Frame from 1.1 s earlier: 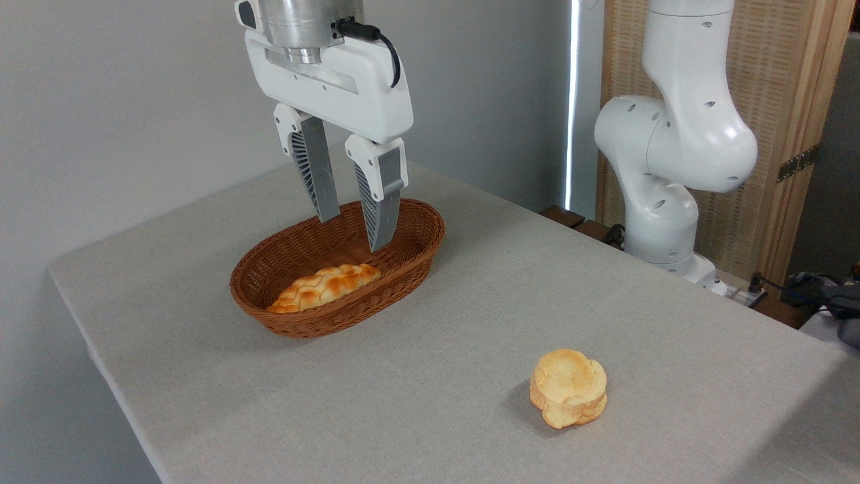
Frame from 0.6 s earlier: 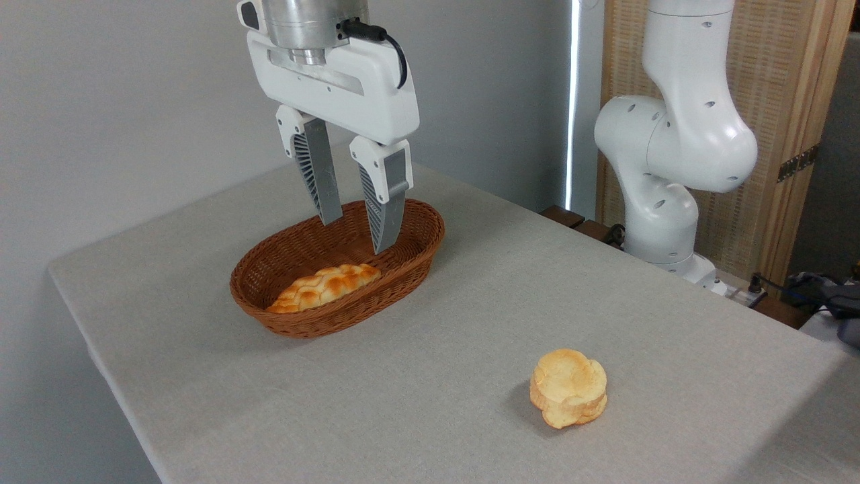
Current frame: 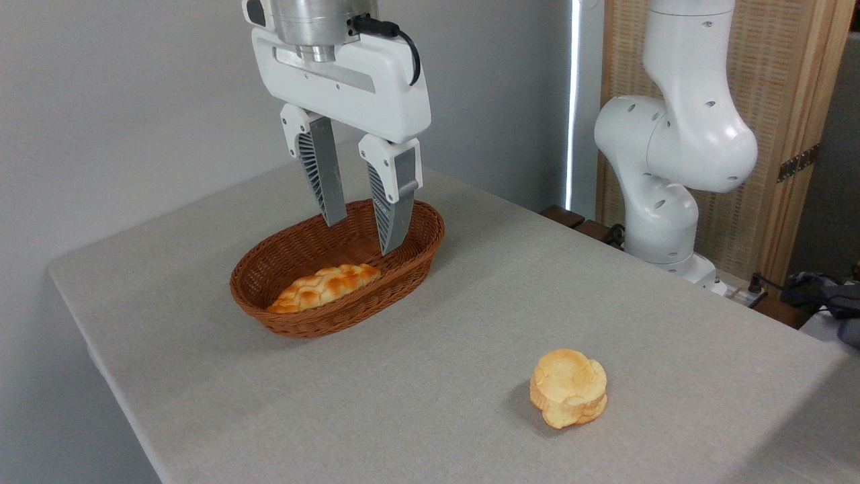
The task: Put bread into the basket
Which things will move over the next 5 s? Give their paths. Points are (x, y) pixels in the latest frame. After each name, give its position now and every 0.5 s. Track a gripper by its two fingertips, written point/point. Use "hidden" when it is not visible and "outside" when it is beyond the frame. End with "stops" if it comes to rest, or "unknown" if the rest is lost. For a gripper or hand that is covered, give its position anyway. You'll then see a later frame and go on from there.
round yellow bread bun: (568, 389) (568, 389) (568, 389) (568, 389) (568, 389) (568, 389) (572, 392) (569, 390) (558, 390) (538, 380) (466, 310)
white gripper with gray fingers: (336, 222)/(391, 251) (364, 209)/(424, 238) (413, 203)/(478, 232) (467, 250)/(533, 285) (510, 296)/(575, 335) (535, 339)/(597, 379) (551, 364)/(612, 402) (547, 369)/(606, 411) (541, 373)/(588, 410) (527, 363)/(567, 395) (458, 292)/(495, 323)

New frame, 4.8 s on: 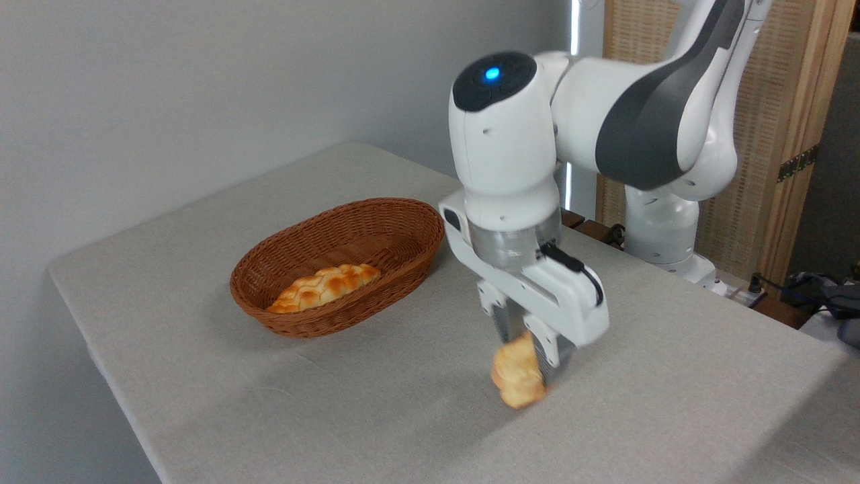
round yellow bread bun: (523, 370) (380, 221) (345, 230) (358, 240) stops
white gripper with gray fingers: (513, 351)/(554, 382) (374, 204)/(407, 235) (339, 222)/(363, 241) (341, 219)/(365, 237) (322, 210)/(346, 227) (304, 207)/(334, 226) (296, 211)/(336, 232) (292, 213)/(341, 236) (315, 205)/(360, 230) (311, 199)/(355, 227) (310, 199)/(356, 227)

